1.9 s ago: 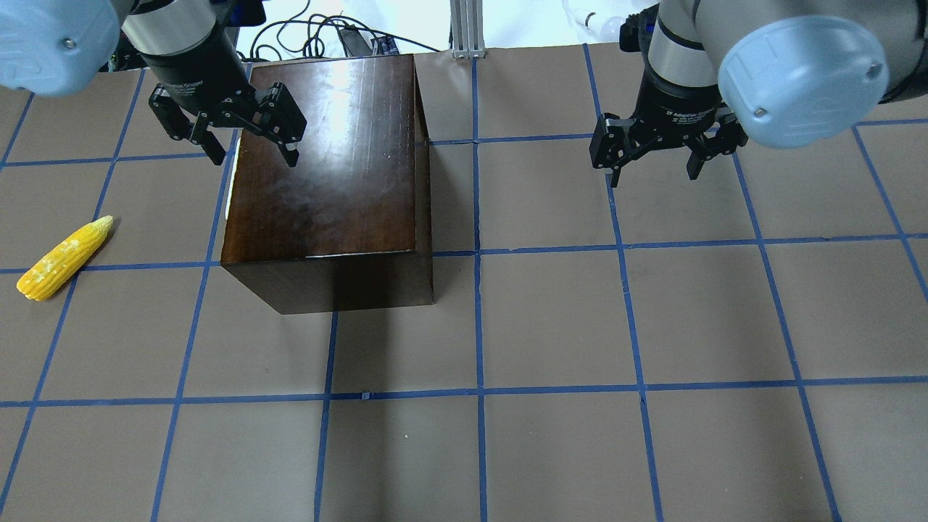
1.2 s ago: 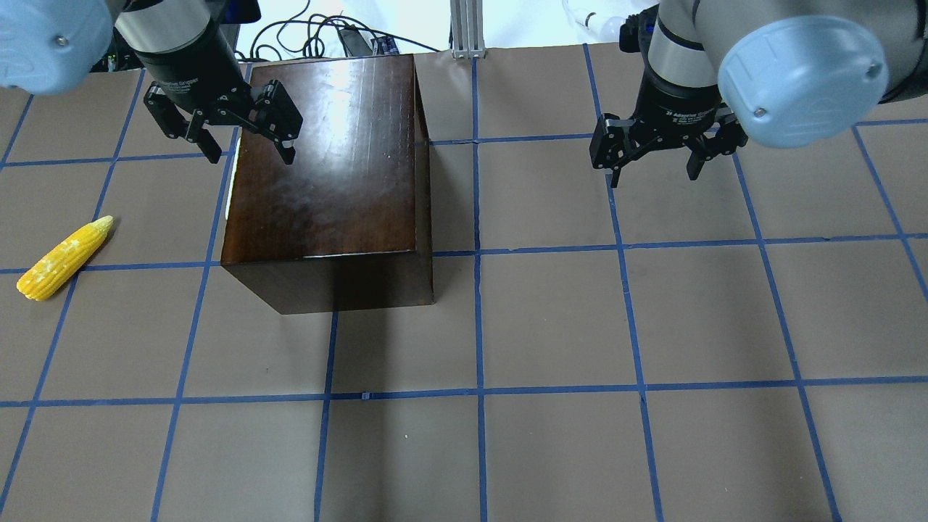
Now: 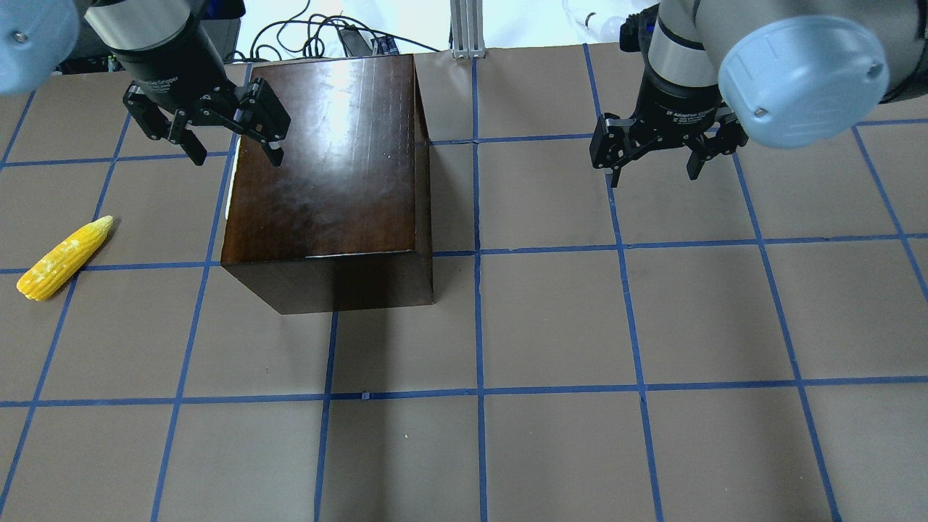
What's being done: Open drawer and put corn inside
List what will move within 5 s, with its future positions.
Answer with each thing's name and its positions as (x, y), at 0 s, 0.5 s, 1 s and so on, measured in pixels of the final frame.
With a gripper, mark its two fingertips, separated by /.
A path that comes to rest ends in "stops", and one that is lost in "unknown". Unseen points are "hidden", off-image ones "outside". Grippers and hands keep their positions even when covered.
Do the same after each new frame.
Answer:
robot's left gripper: (207, 161)/(278, 161) (204, 162)/(275, 162) (201, 157)/(273, 157) (202, 158)/(273, 158) (202, 158)/(273, 159) (204, 159)/(274, 159) (192, 151)/(262, 149) (124, 141)/(188, 129) (114, 156)/(168, 145) (130, 171)/(175, 162) (164, 186)/(205, 176)

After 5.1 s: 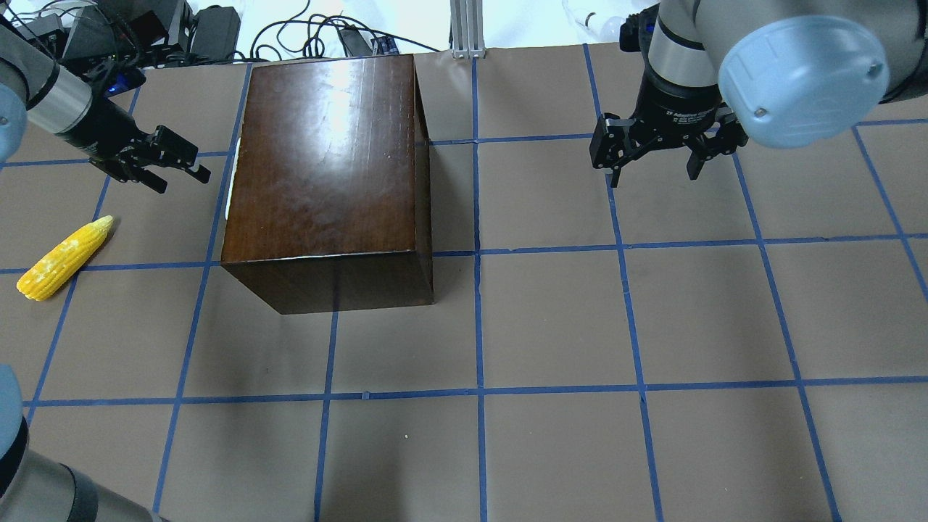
wooden drawer with white handle: hidden hidden hidden hidden hidden hidden hidden hidden (297, 183) (288, 183) (277, 184)
robot's left gripper: (168, 188)/(208, 178) (186, 191)/(224, 180) (197, 188)/(233, 175) (211, 188)/(245, 175) (217, 189)/(251, 176) (211, 189)/(245, 177) (213, 194)/(247, 181) (214, 194)/(248, 182) (210, 194)/(245, 183) (197, 193)/(234, 184) (183, 194)/(221, 187)

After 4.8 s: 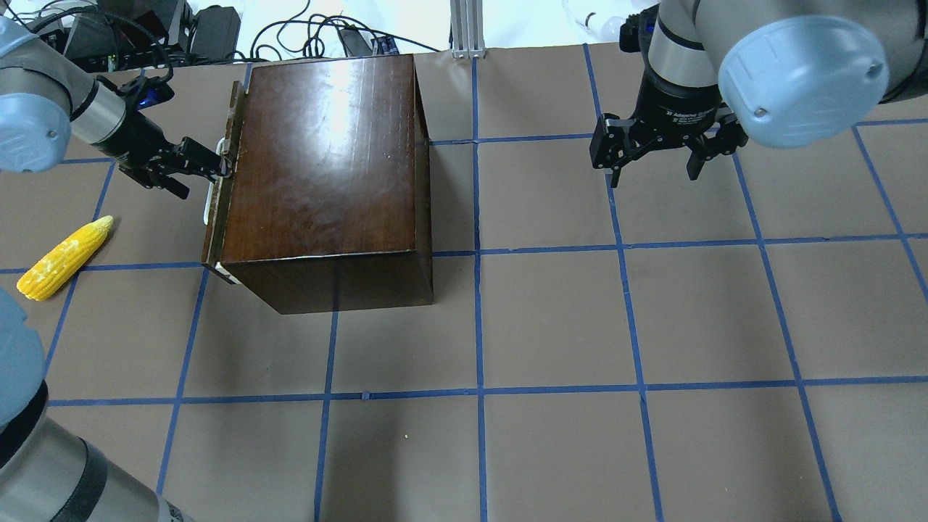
wooden drawer with white handle: (281, 184) (270, 184) (263, 184) (256, 185) (248, 186) (239, 187) (230, 188) (220, 190) (211, 192) stops
robot's left gripper: (189, 194)/(227, 187) (174, 193)/(212, 186) (171, 194)/(209, 188) (165, 196)/(203, 190) (158, 198)/(196, 193) (143, 195)/(181, 191) (136, 192)/(173, 191) (123, 190)/(162, 190) (112, 192)/(150, 193) (75, 192)/(115, 193) (22, 203)/(58, 214)

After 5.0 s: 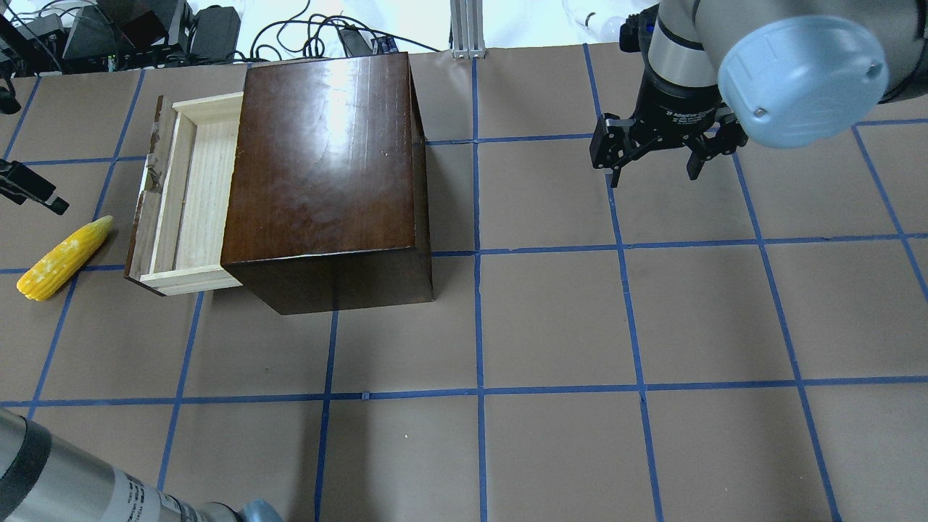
yellow corn cob: (64, 260) (64, 260) (64, 260) (62, 259) (60, 257) (57, 256) (33, 222) (20, 168) (32, 136) (69, 121) (124, 130)
robot's left gripper: (25, 201)/(62, 210) (12, 222)/(44, 239) (26, 244)/(56, 263) (42, 255)/(70, 273) (43, 259)/(69, 277) (44, 266)/(55, 274) (18, 237)/(26, 243) outside/(6, 188) (10, 151)/(22, 154) (56, 136)/(69, 137) (121, 143)/(134, 142)

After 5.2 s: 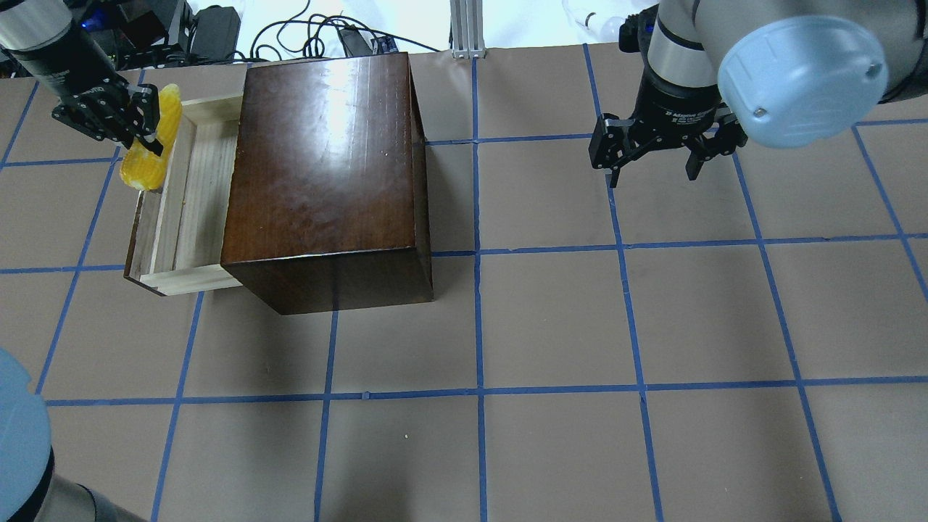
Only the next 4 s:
yellow corn cob: (152, 139) (183, 160) (199, 176) (198, 180) (187, 191) stops
robot's left gripper: (145, 156)/(159, 154) (178, 177)/(191, 174) (195, 192)/(207, 190) (185, 191)/(218, 183) (157, 170)/(211, 158) (148, 136)/(207, 126) (202, 124)/(266, 119) (228, 148)/(294, 146) (220, 178)/(287, 178)

